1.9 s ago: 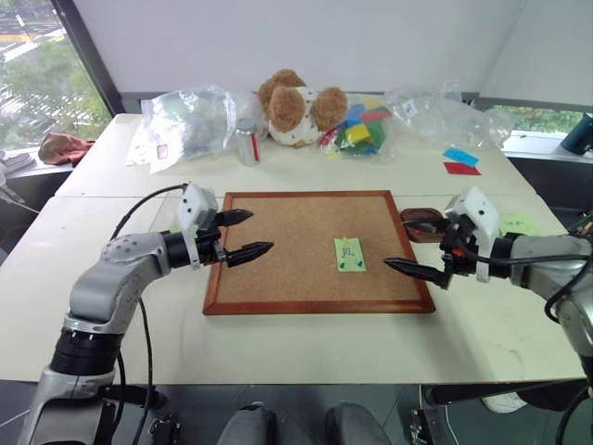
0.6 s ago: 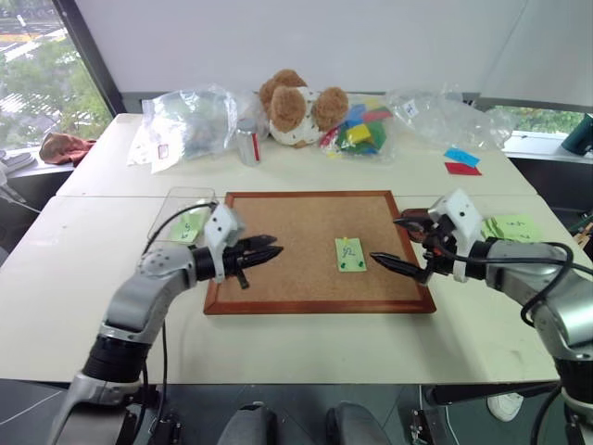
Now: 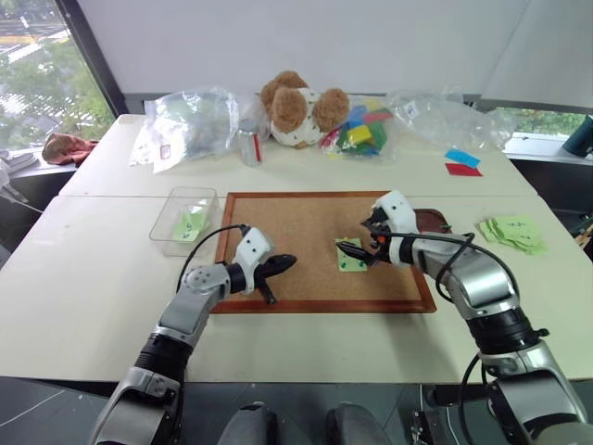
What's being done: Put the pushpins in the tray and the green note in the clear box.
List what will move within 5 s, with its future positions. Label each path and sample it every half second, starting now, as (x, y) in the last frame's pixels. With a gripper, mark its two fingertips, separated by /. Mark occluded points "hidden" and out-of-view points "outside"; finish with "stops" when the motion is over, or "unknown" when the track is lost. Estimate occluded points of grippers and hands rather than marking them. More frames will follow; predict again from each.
yellow pushpin: (346, 240) (346, 240) (344, 239) (397, 184) (416, 222) (417, 227) (417, 227) hidden (417, 227) (417, 227) hidden
green pushpin: (359, 264) (359, 264) (359, 264) (355, 262) (355, 262) (355, 262) (355, 262) (355, 262) (355, 262) (355, 262) (360, 240)
right gripper: (336, 244)/(361, 223) (336, 242)/(350, 231) (341, 239)/(345, 236) (396, 184)/(398, 182) (414, 221)/(417, 218) (408, 217)/(427, 214) (400, 215)/(421, 208) (380, 231)/(396, 216) (349, 263)/(363, 245) (350, 265)/(355, 259) (358, 240)/(360, 238)

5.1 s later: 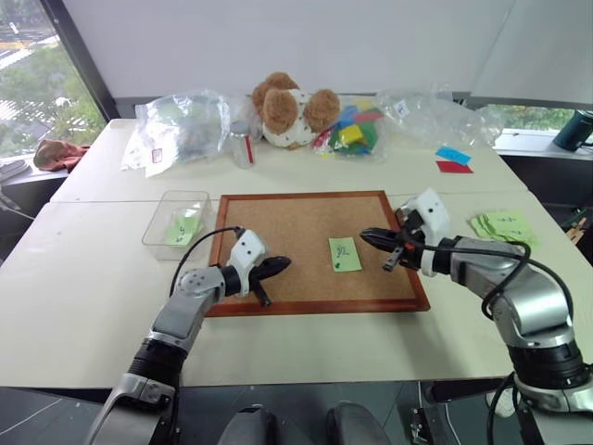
green pushpin: (361, 235) (400, 225) (421, 223) stops
green pushpin: (337, 264) (337, 264) (337, 264) (337, 264) (337, 264) (337, 263) (336, 255) (336, 247) (353, 233) (417, 196) (413, 216)
right gripper: (359, 235)/(361, 232) (398, 225)/(400, 222) (413, 225)/(417, 221) (380, 245)/(388, 232) (346, 264)/(358, 242) (329, 269)/(339, 252) (331, 259)/(338, 248) (333, 250)/(337, 244) (352, 234)/(354, 231) (415, 196)/(419, 194) (414, 214)/(422, 210)

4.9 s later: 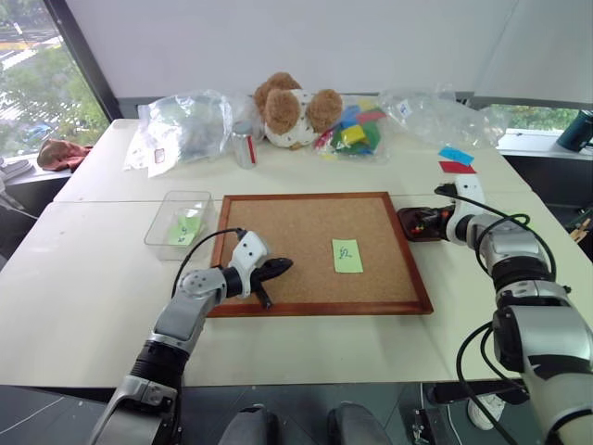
green paper note: (347, 256) (347, 256) (347, 256) (347, 256) (343, 256) (335, 253) (329, 251) (322, 250) (317, 248) stops
left gripper: (294, 263)/(292, 261) (294, 263)/(292, 261) (293, 264)/(291, 261) (293, 264)/(291, 261) (291, 265)/(289, 262) (290, 266)/(288, 263) (291, 260)/(289, 257) (292, 254)/(291, 251) (296, 255)/(291, 249) (304, 257)/(298, 234) (315, 266)/(312, 235)
right gripper: (413, 218)/(418, 215) (415, 198)/(437, 191) (373, 228)/(400, 216) (336, 255)/(368, 239) (326, 268)/(353, 252) (341, 260)/(346, 257) (336, 255)/(340, 252) (330, 250)/(334, 247) (325, 247)/(328, 244) (323, 251)/(326, 248) (323, 252)/(326, 249)

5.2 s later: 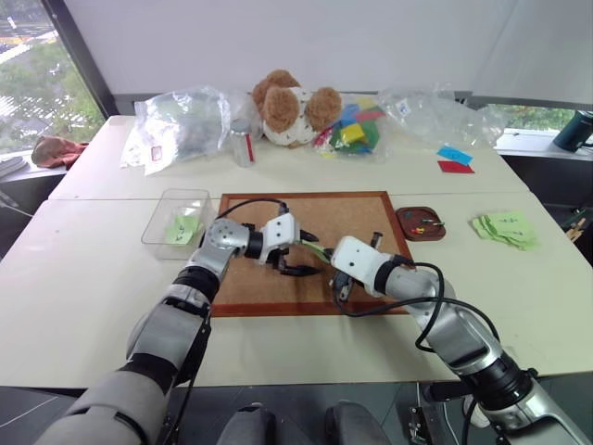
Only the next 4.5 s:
green paper note: (317, 251) (316, 250) (311, 245) (294, 238) (283, 231) (192, 166) (164, 201) (178, 233) (173, 240) (175, 241)
clear plastic box: (177, 224) (177, 224) (177, 224) (177, 224) (177, 224) (177, 224) (176, 224) (173, 233) (168, 240) (170, 241)
left gripper: (321, 271)/(319, 240) (326, 253)/(325, 248) (317, 247)/(316, 245) (303, 233)/(302, 231) (288, 222)/(286, 220) (190, 157)/(186, 152) (163, 194)/(159, 190) (170, 199)/(162, 195) (158, 175)/(150, 170) (235, 186)/(206, 172)
right gripper: (323, 252)/(326, 249) (325, 253)/(328, 248) (334, 246)/(333, 240) (337, 239)/(336, 234) (338, 238)/(337, 234) (340, 239)/(339, 235) (335, 233)/(335, 229) (313, 225)/(315, 222) (312, 225)/(314, 222) (335, 226)/(337, 223)

